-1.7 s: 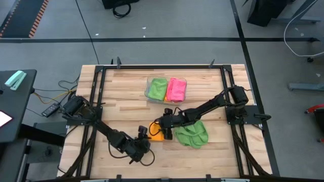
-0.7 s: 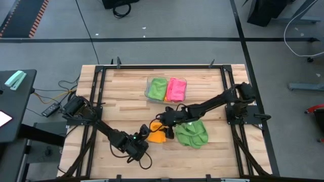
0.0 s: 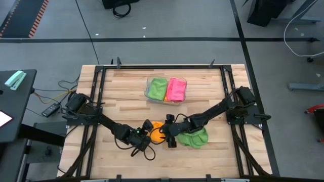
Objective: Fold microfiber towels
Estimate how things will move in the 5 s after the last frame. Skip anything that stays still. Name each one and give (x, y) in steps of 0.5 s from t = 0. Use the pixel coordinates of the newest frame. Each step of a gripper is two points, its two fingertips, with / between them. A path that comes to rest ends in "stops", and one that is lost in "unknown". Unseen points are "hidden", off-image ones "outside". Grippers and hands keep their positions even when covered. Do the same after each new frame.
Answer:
orange microfiber towel: (157, 132) (157, 132) (160, 131) (162, 130) (163, 130) (164, 130) (163, 131) (163, 131) (163, 130) (164, 130) (166, 128)
robot's left gripper: (153, 127)/(148, 132) (153, 131)/(151, 135) (155, 133)/(154, 134) (157, 133)/(157, 134) (160, 132)/(160, 133) (161, 130)/(161, 132) (159, 131)/(158, 138) (163, 126)/(162, 137) (165, 124)/(164, 136) (167, 126)/(166, 135) (167, 129)/(166, 131)
robot's right gripper: (161, 137)/(161, 128) (160, 136)/(160, 127) (160, 142)/(159, 132) (162, 142)/(160, 129) (164, 136)/(162, 124) (164, 133)/(163, 126) (164, 130)/(164, 128) (166, 131)/(165, 129) (165, 130)/(165, 128) (164, 132)/(164, 129) (165, 134)/(164, 129)

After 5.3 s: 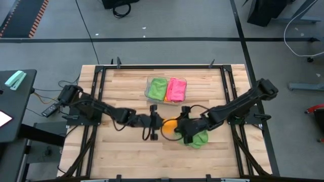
orange microfiber towel: (170, 125) (166, 107) (162, 91) (161, 89) (160, 89) (160, 90) (159, 90) stops
robot's left gripper: (168, 122)/(168, 124) (167, 101)/(168, 103) (159, 87)/(160, 88) (156, 86)/(157, 86) (157, 87)/(158, 87) (156, 87)/(158, 89) (154, 85)/(157, 89) stops
robot's right gripper: (174, 131)/(173, 121) (180, 124)/(181, 115) (179, 123)/(181, 113) (177, 123)/(178, 114) (176, 120)/(177, 110) (175, 121)/(177, 111) (175, 121)/(176, 112) (172, 119)/(173, 109) (165, 101)/(167, 92) (159, 88)/(161, 80) (160, 85)/(161, 77)

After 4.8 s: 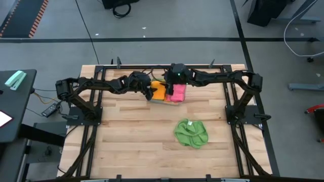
robot's right gripper: (160, 84)/(161, 76) (160, 86)/(162, 79) (160, 83)/(163, 76) (159, 85)/(160, 77) (157, 86)/(159, 78) (161, 86)/(163, 79) (159, 86)/(161, 78) (162, 84)/(164, 76) (164, 92)/(166, 83) (172, 102)/(174, 92) (171, 104)/(173, 94)

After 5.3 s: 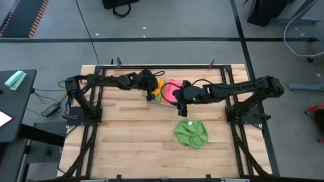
green microfiber towel with white tag: (191, 133) (191, 133) (191, 133) (191, 133) (191, 133) (187, 134) (170, 132) (165, 131) (163, 130) (165, 132) (166, 132)
robot's left gripper: (157, 87)/(157, 88) (158, 95)/(158, 95) (158, 113)/(158, 114) (153, 124)/(153, 124) (152, 128)/(151, 128) (151, 125)/(151, 125) (152, 125)/(151, 126) (150, 132)/(150, 132) (151, 134)/(150, 136) (158, 124)/(159, 129) (154, 138)/(154, 143)
robot's right gripper: (171, 104)/(173, 94) (174, 118)/(174, 108) (187, 133)/(186, 124) (188, 131)/(188, 125) (188, 128)/(188, 128) (178, 127)/(178, 127) (169, 124)/(169, 124) (164, 115)/(164, 115) (170, 127)/(170, 127) (180, 134)/(180, 134) (184, 135)/(184, 134)

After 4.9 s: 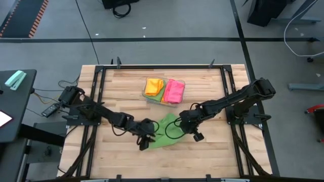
green microfiber towel with white tag: (166, 132) (166, 132) (166, 132) (166, 132) (167, 132) (167, 132) (167, 132) (165, 131) (161, 126) (157, 115) (156, 110)
robot's left gripper: (155, 136)/(155, 141) (149, 142)/(150, 147) (150, 144)/(150, 144) (150, 145)/(150, 145) (150, 145)/(150, 145) (149, 146)/(149, 147) (149, 143)/(149, 145) (148, 143)/(148, 143) (143, 130)/(143, 131) (135, 97)/(135, 97) (135, 109)/(135, 109)
robot's right gripper: (185, 134)/(184, 134) (184, 137)/(183, 136) (184, 137)/(184, 136) (183, 137)/(180, 131) (182, 132)/(179, 126) (183, 129)/(181, 123) (182, 126)/(182, 126) (177, 126)/(177, 126) (171, 118)/(171, 117) (167, 89)/(167, 88) (172, 105)/(172, 104)

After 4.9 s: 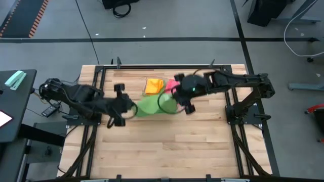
green microfiber towel with white tag: (155, 105) (159, 129) (165, 142) (169, 147) (170, 145) (170, 143) (170, 141) stops
robot's left gripper: (135, 103)/(135, 103) (141, 143)/(141, 143) (146, 169)/(146, 169) (149, 157)/(149, 158) (152, 151)/(152, 152) (151, 135)/(151, 135) (148, 126)/(148, 126) (150, 122)/(150, 126) (154, 133)/(152, 141) (152, 149)/(147, 157) (150, 149)/(146, 155)
robot's right gripper: (170, 95)/(170, 94) (181, 139)/(181, 139) (194, 166)/(193, 166) (189, 149)/(189, 148) (190, 142)/(189, 142) (188, 132)/(188, 131) (186, 123)/(186, 123) (187, 123)/(186, 121) (188, 124)/(187, 118) (184, 129)/(183, 122) (183, 131)/(182, 124)

